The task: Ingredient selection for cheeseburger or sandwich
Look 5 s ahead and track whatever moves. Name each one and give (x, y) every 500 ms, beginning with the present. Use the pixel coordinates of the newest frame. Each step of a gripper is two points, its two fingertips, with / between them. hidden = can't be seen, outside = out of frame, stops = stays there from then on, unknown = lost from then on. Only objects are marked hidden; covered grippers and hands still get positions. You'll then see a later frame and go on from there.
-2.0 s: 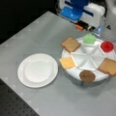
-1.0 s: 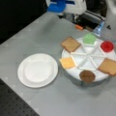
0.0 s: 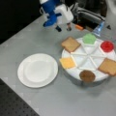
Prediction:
toy bread slice: (71, 44) (71, 44) (71, 44) (71, 44) (71, 44) (71, 44) (71, 44) (71, 44) (71, 43) (70, 41) (67, 35)
gripper: (61, 31)/(69, 31) (61, 36)/(68, 35) (62, 43)/(69, 41) (64, 46)/(70, 44) (64, 46)/(70, 45) (64, 45)/(70, 43) (66, 45)/(70, 43) (67, 40)/(68, 40) (67, 38)/(68, 38) (67, 37)/(68, 37) (65, 30)/(65, 30)

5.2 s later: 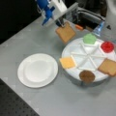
toy bread slice: (66, 33) (56, 40) (46, 46) (36, 53) (35, 60) (35, 66) (35, 69) (36, 72) stops
gripper: (63, 28)/(63, 27) (47, 27)/(48, 27) (36, 36)/(37, 36) (33, 48)/(35, 48) (33, 54)/(34, 54) (32, 61)/(34, 61) (32, 61)/(34, 61) (31, 64)/(37, 63) (27, 60)/(36, 59) (26, 50)/(35, 50) (40, 44)/(52, 48)

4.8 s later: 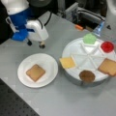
toy bread slice: (109, 67) (109, 67) (109, 67) (109, 67) (109, 67) (109, 67) (109, 67) (109, 67) (111, 62) (111, 57) (110, 53)
brown burger patty: (87, 76) (87, 76) (87, 76) (87, 76) (87, 76) (87, 76) (87, 76) (88, 77) (96, 76) (102, 74) (106, 71)
yellow cheese slice: (68, 63) (68, 63) (68, 63) (68, 63) (68, 63) (68, 63) (68, 63) (68, 64) (72, 68) (77, 72) (82, 74)
gripper: (31, 45)/(42, 48) (58, 41)/(69, 47) (78, 37)/(91, 45) (84, 43)/(97, 51) (84, 49)/(97, 56) (83, 51)/(97, 57) (81, 53)/(95, 60) (81, 54)/(94, 61) (80, 56)/(95, 60) (79, 59)/(95, 56) (80, 62)/(94, 55)

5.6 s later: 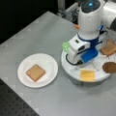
green lettuce slice: (69, 46) (70, 45) (71, 44) hidden hidden hidden hidden hidden (75, 42) stops
toy bread slice: (109, 48) (110, 49) (111, 51) (111, 52) (111, 54) (112, 55) stops
brown burger patty: (111, 68) (109, 69) (108, 71) (107, 72) (106, 73) (105, 73) stops
yellow cheese slice: (88, 76) (85, 75) (83, 75) (81, 74) (80, 74) (79, 73) stops
gripper: (81, 62)/(94, 55) (81, 62)/(94, 55) (79, 59)/(94, 56) (79, 58)/(95, 57) (80, 57)/(95, 57) (81, 49)/(97, 48) (77, 39)/(93, 40) (70, 28)/(84, 33) (66, 29)/(77, 34) (69, 32)/(77, 34) (70, 33)/(77, 33)

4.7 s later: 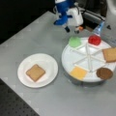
green lettuce slice: (75, 42) (75, 42) (75, 42) (75, 42) (75, 42) (75, 42) (75, 42) (74, 42) (73, 40) (65, 36) (54, 41)
gripper: (69, 32)/(77, 33) (71, 34)/(78, 33) (72, 37)/(80, 35) (72, 39)/(80, 37) (70, 40)/(78, 38) (69, 41)/(77, 39) (71, 41)/(75, 40) (72, 41)/(72, 40) (71, 39)/(71, 39) (64, 33)/(64, 33) (52, 36)/(53, 36)

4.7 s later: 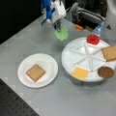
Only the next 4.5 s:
green lettuce slice: (62, 34) (49, 45) (37, 59) (36, 67) (35, 69) (34, 70) (34, 70) (34, 72) (42, 78) (42, 78)
gripper: (59, 32)/(60, 32) (47, 44)/(47, 44) (34, 57)/(35, 57) (33, 65)/(34, 65) (33, 69)/(33, 69) (32, 69)/(32, 69) (31, 69)/(32, 69) (31, 69)/(32, 69) (27, 67)/(34, 67) (24, 62)/(34, 62)

